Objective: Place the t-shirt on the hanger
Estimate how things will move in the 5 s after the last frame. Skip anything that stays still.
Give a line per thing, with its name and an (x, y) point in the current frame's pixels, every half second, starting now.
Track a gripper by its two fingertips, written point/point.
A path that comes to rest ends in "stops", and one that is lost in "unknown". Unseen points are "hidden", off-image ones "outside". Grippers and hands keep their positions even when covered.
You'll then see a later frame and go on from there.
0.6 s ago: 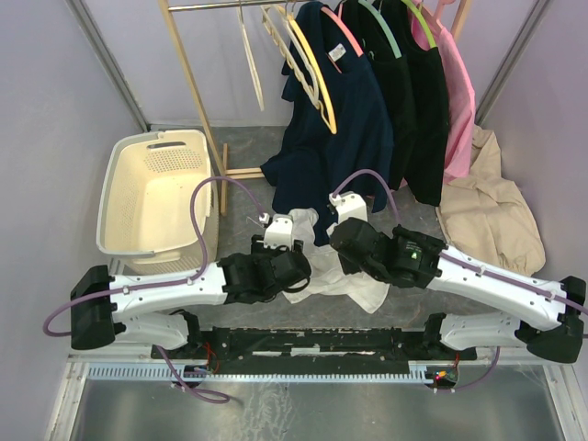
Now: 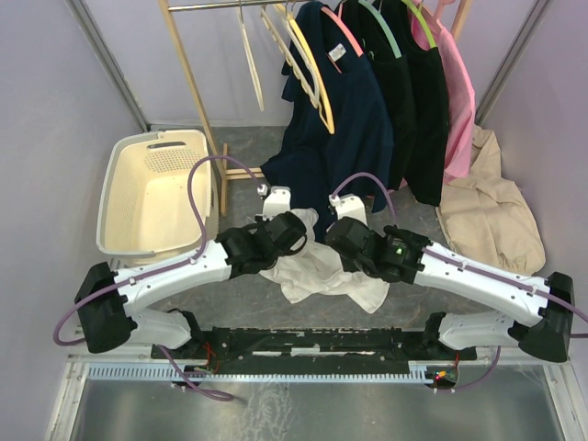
robot's left gripper: (281, 237)/(281, 237) (286, 235)/(286, 235) (287, 233)/(287, 233) (292, 224)/(292, 224) (290, 151)/(290, 151) (273, 98)/(273, 98) (281, 211)/(281, 211) (287, 266)/(287, 266) (296, 252)/(296, 252) (299, 194)/(299, 194) (295, 278)/(295, 278)
robot's right gripper: (345, 255)/(351, 253) (338, 263)/(357, 257) (337, 277)/(355, 270) (351, 256)/(351, 256) (371, 186)/(371, 186) (392, 137)/(392, 137) (356, 215)/(356, 215) (360, 270)/(360, 270) (355, 276)/(355, 276) (363, 216)/(363, 216) (362, 271)/(362, 271)

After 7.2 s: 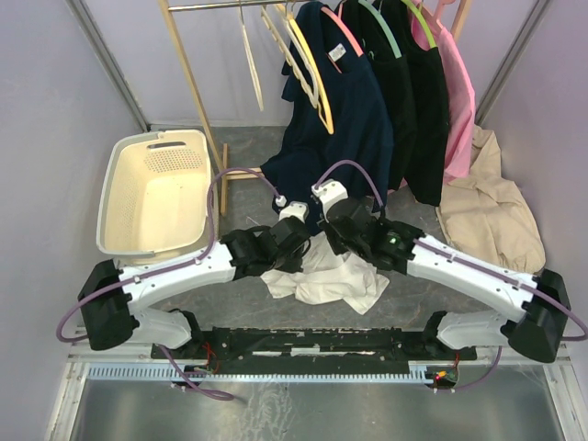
yellow hanger with wavy bar: (303, 67) (304, 67) (303, 67) (303, 67) (301, 61) (303, 61) (313, 56) (323, 62) (337, 67) (361, 118) (382, 179)
robot's right gripper: (332, 233)/(332, 233) (327, 235)/(339, 226) (326, 166)/(349, 154) (329, 126)/(350, 118) (324, 109)/(340, 105) (320, 103)/(323, 103) (333, 94)/(336, 93) (342, 103)/(345, 102) (360, 111)/(363, 110) (391, 171)/(394, 170) (417, 240)/(419, 238)

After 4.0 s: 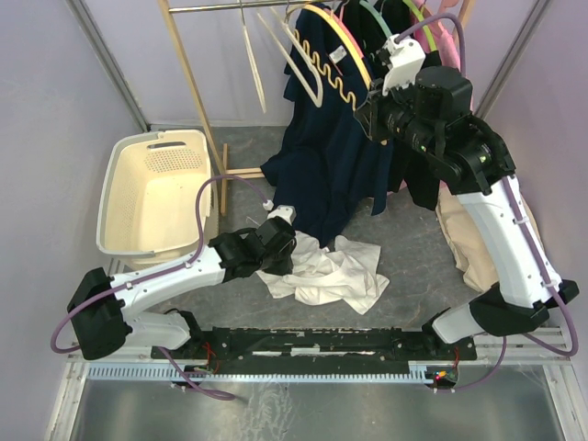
white t-shirt: (326, 271) (326, 271) (326, 271) (325, 271) (324, 270) (323, 270) (323, 270) (323, 270) (321, 268) (317, 263) (318, 264)
yellow hanger with wavy bar: (337, 66) (363, 122) (381, 185) (371, 247) (381, 255) (390, 260) (368, 271) (361, 267) (358, 257) (357, 243) (356, 244)
robot's left gripper: (290, 266)/(290, 266) (289, 265)/(289, 265) (289, 265)/(289, 265) (282, 262)/(282, 262) (278, 256)/(278, 256) (279, 255)/(279, 255) (282, 251)/(282, 251) (283, 250)/(283, 250) (293, 235)/(293, 235) (295, 228)/(295, 228) (286, 219)/(286, 219)
robot's right gripper: (360, 111)/(363, 110) (394, 174)/(396, 173) (416, 244)/(419, 243) (421, 309)/(423, 307) (425, 315)/(427, 313) (432, 313)/(434, 311) (419, 319)/(421, 317) (406, 307)/(408, 305) (398, 295)/(399, 293) (401, 283)/(402, 281) (396, 276)/(398, 274)

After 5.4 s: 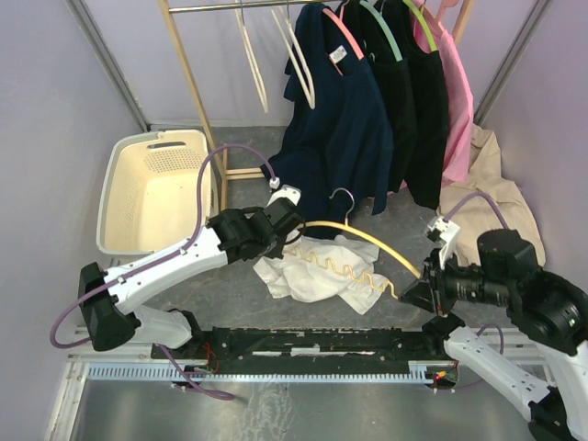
white t-shirt: (321, 269) (316, 265) (311, 259) (317, 268) (317, 268) (315, 265) (309, 259) (288, 219) (290, 249) (293, 256) (293, 256)
yellow hanger with wavy bar: (356, 257) (362, 270) (366, 258) (367, 266) (356, 264) (344, 249) (340, 224) (346, 183) (360, 233) (357, 267) (346, 261)
robot's left gripper: (273, 245)/(273, 245) (288, 224)/(288, 224) (324, 171)/(324, 171) (298, 241)/(298, 241) (287, 241)/(287, 241) (284, 235)/(284, 235) (288, 194)/(288, 194) (288, 144)/(288, 144) (289, 204)/(289, 204) (277, 247)/(277, 247) (278, 243)/(278, 243)
robot's right gripper: (399, 295)/(400, 294) (404, 318)/(406, 317) (404, 312)/(405, 311) (412, 313)/(414, 312) (395, 307)/(396, 305) (378, 287)/(380, 285) (379, 265)/(380, 264) (378, 236)/(379, 235) (399, 282)/(401, 280) (407, 314)/(408, 313) (390, 291)/(391, 289)

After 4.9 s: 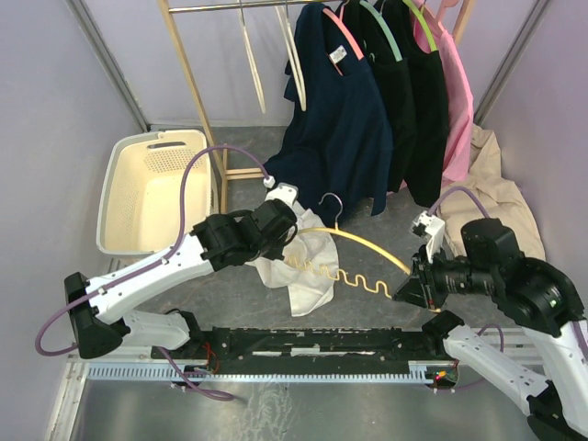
white t-shirt: (293, 256) (292, 254) (290, 249) (288, 247) (291, 252) (296, 250) (299, 241) (293, 237) (288, 230) (287, 226) (289, 230)
yellow hanger with wavy bar: (347, 262) (334, 250) (332, 238) (338, 232) (340, 239) (334, 235) (352, 237) (334, 240) (320, 236) (317, 232) (312, 231)
robot's left gripper: (279, 244)/(279, 244) (273, 238)/(273, 238) (274, 206)/(274, 206) (276, 178)/(276, 178) (300, 208)/(300, 208) (324, 229)/(324, 229) (337, 225)/(337, 225) (348, 225)/(348, 225) (354, 227)/(354, 227) (350, 228)/(369, 250) (309, 206)/(341, 234)
robot's right gripper: (392, 295)/(394, 293) (372, 279)/(373, 277) (373, 271)/(374, 269) (388, 268)/(390, 265) (390, 269)/(392, 267) (384, 267)/(385, 265) (404, 270)/(405, 268) (386, 280)/(387, 278) (368, 275)/(369, 273) (363, 276)/(363, 274) (361, 278)/(361, 276)

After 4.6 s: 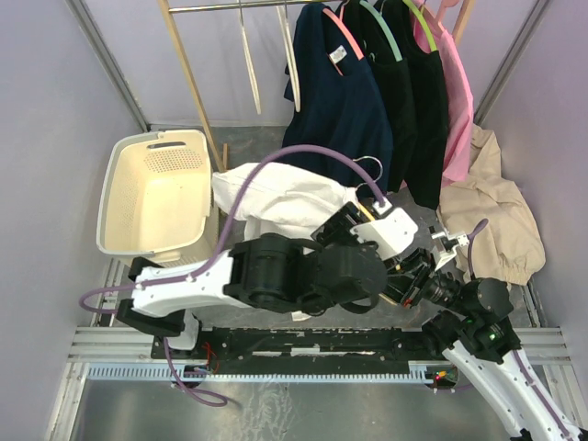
white t-shirt: (287, 225) (289, 231) (285, 238) (285, 238) (285, 238) (285, 240) (287, 245) (291, 258) stops
yellow hanger with wavy bar: (317, 231) (311, 232) (303, 233) (300, 232) (300, 232) (300, 233) (302, 241) (304, 263) stops
robot's left gripper: (345, 225)/(369, 251) (297, 201)/(330, 227) (298, 177)/(335, 198) (302, 178)/(337, 197) (309, 178)/(341, 196) (322, 186)/(338, 195) (321, 195)/(321, 195) (307, 223)/(307, 223) (295, 224)/(295, 224) (299, 220)/(299, 220) (300, 221)/(300, 221)
robot's right gripper: (363, 276)/(363, 274) (360, 279)/(359, 277) (351, 277)/(351, 276) (349, 274)/(349, 272) (349, 274)/(349, 273) (348, 274)/(347, 273) (346, 277)/(346, 276) (349, 272)/(351, 265) (355, 258)/(365, 257) (332, 273)/(342, 271) (328, 265)/(339, 263)

